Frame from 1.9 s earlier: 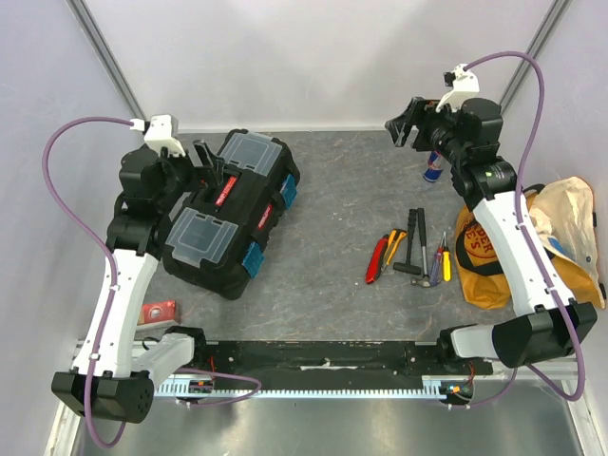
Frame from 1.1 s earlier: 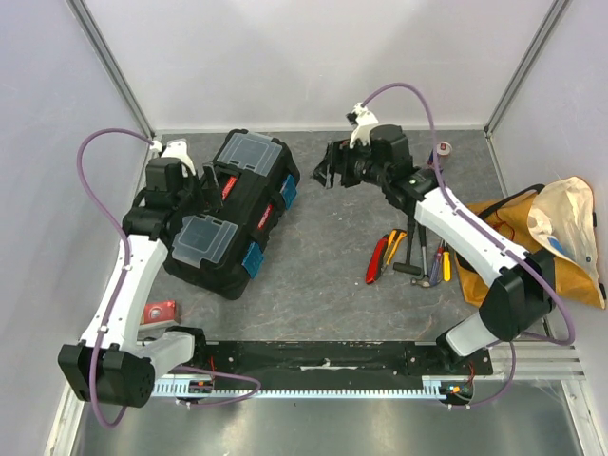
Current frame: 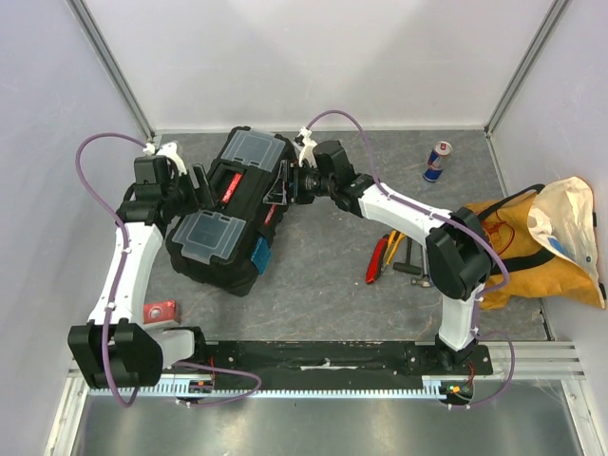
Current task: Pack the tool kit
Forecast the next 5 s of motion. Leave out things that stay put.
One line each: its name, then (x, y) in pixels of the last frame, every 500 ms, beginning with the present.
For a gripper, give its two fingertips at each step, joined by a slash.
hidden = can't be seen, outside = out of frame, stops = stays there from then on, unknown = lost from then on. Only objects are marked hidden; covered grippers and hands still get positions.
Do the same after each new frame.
black toolbox with blue latches: (232, 211) (253, 191) (267, 182) stops
robot's left gripper: (193, 204)/(219, 197) (215, 190)/(234, 180) (231, 187)/(248, 176) (222, 180)/(242, 168) (229, 207)/(248, 196) (230, 211)/(248, 199) (231, 210)/(249, 199) (232, 208)/(249, 197) stops
robot's right gripper: (264, 200)/(279, 200) (290, 165)/(304, 168) (321, 158)/(340, 166) (346, 169)/(371, 182) (322, 201)/(340, 213) (306, 206)/(318, 216) (304, 216)/(313, 227) (302, 213)/(303, 231) (302, 213)/(303, 229) stops

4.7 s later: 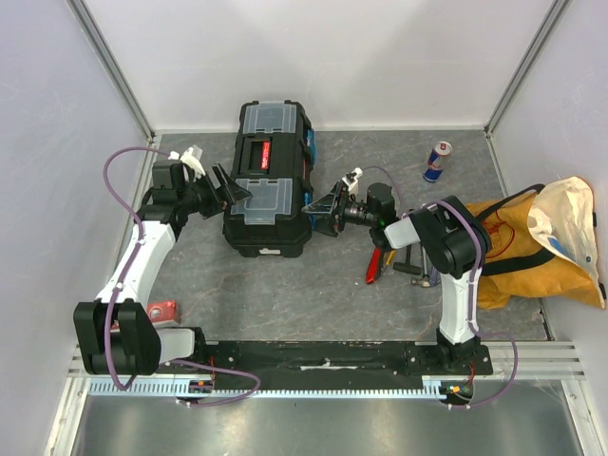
robot's left gripper: (231, 207)/(250, 197) (232, 204)/(252, 195) (233, 203)/(255, 195) (233, 201)/(256, 193) (233, 196)/(257, 188) (230, 189)/(254, 179) (231, 189)/(255, 177) (232, 189)/(255, 177) (237, 189)/(259, 179) stops
robot's right gripper: (302, 213)/(307, 227) (301, 214)/(306, 227) (300, 213)/(303, 226) (297, 213)/(302, 225) (298, 210)/(306, 222) (296, 204)/(307, 215) (301, 200)/(308, 213) (304, 196)/(309, 208) (311, 196)/(316, 209) (324, 194)/(334, 206) (318, 212)/(332, 211)

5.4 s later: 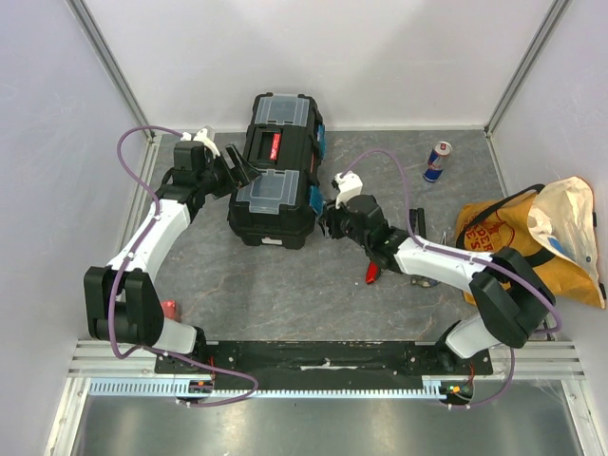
black toolbox with blue latches: (276, 171) (276, 171) (276, 171) (276, 171) (276, 171) (276, 171) (269, 183) (268, 185) stops
robot's left gripper: (240, 189)/(260, 179) (240, 189)/(260, 180) (240, 189)/(260, 180) (239, 187)/(259, 179) (237, 185)/(258, 178) (238, 188)/(258, 181) (231, 204)/(250, 198) (226, 209)/(250, 201) (225, 182)/(251, 175) (233, 171)/(257, 165) (235, 172)/(259, 167)
robot's right gripper: (318, 218)/(330, 214) (317, 216)/(327, 211) (317, 203)/(327, 199) (340, 194)/(359, 192) (323, 167)/(350, 168) (292, 188)/(311, 190) (281, 209)/(298, 210) (278, 219)/(304, 217) (314, 148)/(337, 155) (310, 153)/(326, 163) (305, 151)/(311, 165)

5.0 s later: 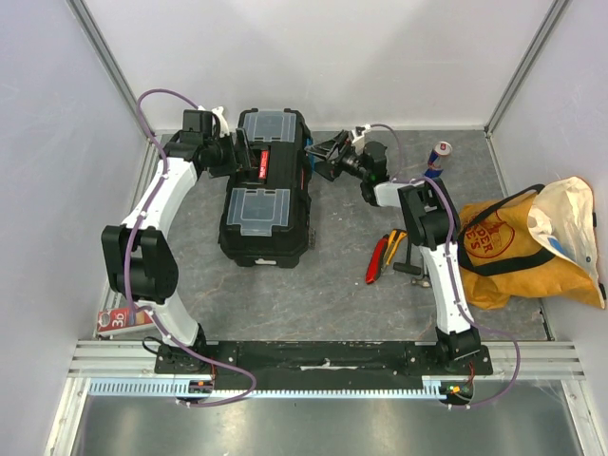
robot's right gripper: (305, 151)/(309, 166) (302, 154)/(302, 167) (302, 155)/(302, 168) (302, 155)/(303, 168) (303, 154)/(308, 168) (305, 152)/(314, 164) (307, 153)/(317, 166) (308, 157)/(315, 164) (312, 155)/(320, 159) (307, 144)/(320, 145) (316, 143)/(331, 145)

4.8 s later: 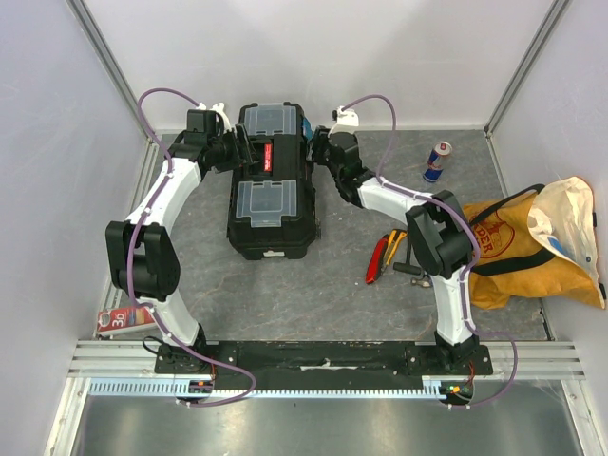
black toolbox with blue latches: (272, 181) (272, 181) (272, 181) (272, 182) (277, 186) (292, 203) (292, 203) (292, 203) (287, 202) (283, 201) (282, 200)
robot's left gripper: (241, 170)/(261, 165) (241, 169)/(261, 164) (239, 165)/(259, 159) (238, 166)/(255, 160) (248, 169)/(263, 166) (254, 184)/(275, 180) (219, 164)/(243, 157) (205, 172)/(229, 164) (209, 174)/(233, 167) (239, 178)/(260, 175) (252, 179)/(268, 176)
robot's right gripper: (311, 142)/(326, 143) (350, 143)/(366, 149) (344, 142)/(363, 149) (313, 136)/(335, 143) (306, 136)/(330, 142) (292, 148)/(316, 154) (262, 161)/(286, 166) (255, 168)/(279, 174) (250, 167)/(273, 175) (251, 164)/(265, 172) (260, 162)/(267, 169)

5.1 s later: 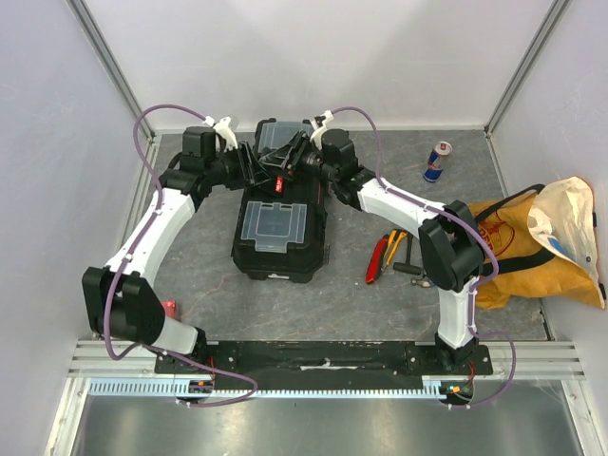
black toolbox with blue latches: (282, 200) (282, 200) (281, 200) (277, 195) (274, 192) (272, 191) (274, 188) (279, 186) (278, 187) (277, 189) (275, 193)
robot's left gripper: (259, 178)/(269, 176) (265, 181)/(272, 179) (265, 182)/(271, 180) (258, 161)/(264, 159) (248, 157)/(254, 155) (244, 157)/(250, 155) (219, 152)/(224, 149) (202, 164)/(206, 161) (189, 174)/(204, 166) (186, 174)/(200, 166) (185, 185)/(194, 180)
robot's right gripper: (261, 162)/(267, 169) (271, 160)/(282, 168) (315, 162)/(331, 170) (340, 185)/(357, 192) (319, 202)/(339, 208) (310, 205)/(327, 210) (323, 196)/(337, 199) (339, 192)/(352, 197) (343, 193)/(357, 198) stops

